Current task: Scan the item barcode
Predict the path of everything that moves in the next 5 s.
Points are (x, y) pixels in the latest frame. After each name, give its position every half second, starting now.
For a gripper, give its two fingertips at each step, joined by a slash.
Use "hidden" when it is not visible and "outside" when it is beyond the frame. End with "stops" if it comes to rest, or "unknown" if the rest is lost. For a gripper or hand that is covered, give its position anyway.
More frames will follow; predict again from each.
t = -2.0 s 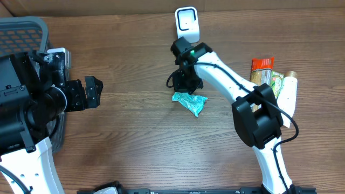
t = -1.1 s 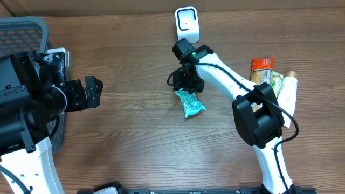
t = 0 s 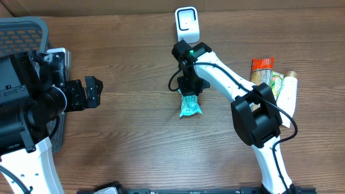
teal snack packet: (190, 102) (190, 104) hidden hidden hidden (188, 102) (188, 102) (187, 101) (187, 100) (195, 100) (201, 101)
robot's right gripper: (192, 94)/(192, 94) (190, 98)/(200, 94) (189, 96)/(205, 90) (175, 95)/(191, 91) (173, 132)/(188, 126) (197, 105)/(212, 102) (194, 98)/(210, 100) (189, 99)/(202, 105) (190, 94)/(191, 94) (209, 95)/(216, 94) (207, 95)/(219, 95)

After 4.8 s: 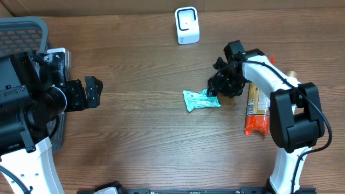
teal snack packet: (202, 100) (201, 103) (202, 104) (207, 93) (213, 77) (216, 74) (218, 76) (221, 54) (218, 17) hidden hidden
robot's right gripper: (208, 96)/(223, 95) (208, 98)/(212, 98) (210, 104)/(210, 104) (213, 80)/(213, 80) (226, 70)/(226, 70) (228, 75)/(228, 75) (231, 74)/(231, 74) (236, 55)/(236, 55) (232, 4)/(232, 4) outside outside

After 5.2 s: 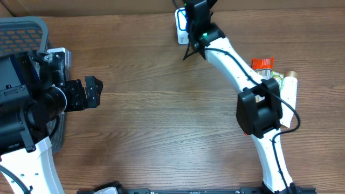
teal snack packet: hidden (199, 2) (198, 2) (197, 2) hidden hidden (282, 73) (286, 83) stops
robot's right gripper: outside outside (195, 0)/(195, 0) (195, 0)/(195, 0) (192, 9)/(192, 9) (267, 40)/(267, 40) (298, 83)/(298, 83) (286, 83)/(300, 97) (270, 76)/(297, 89) (268, 81)/(297, 91) (268, 81)/(297, 91)

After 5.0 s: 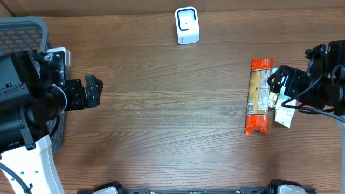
robot's right gripper: (268, 81)/(297, 91) (274, 84)/(306, 92) (273, 101)/(305, 106) (279, 88)/(314, 88) (277, 96)/(312, 92) (266, 104)/(297, 98) (261, 106)/(291, 101) (256, 107)/(285, 104) (253, 110)/(280, 108) stops

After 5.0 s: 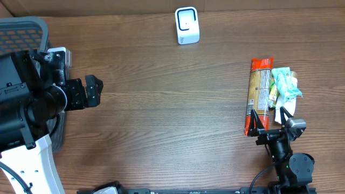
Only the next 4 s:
robot's left gripper: (66, 87)/(100, 84) (73, 97)/(107, 96) (81, 98)/(116, 101) (87, 97)/(122, 102) (94, 105)/(127, 109) (104, 111)/(133, 116) stops

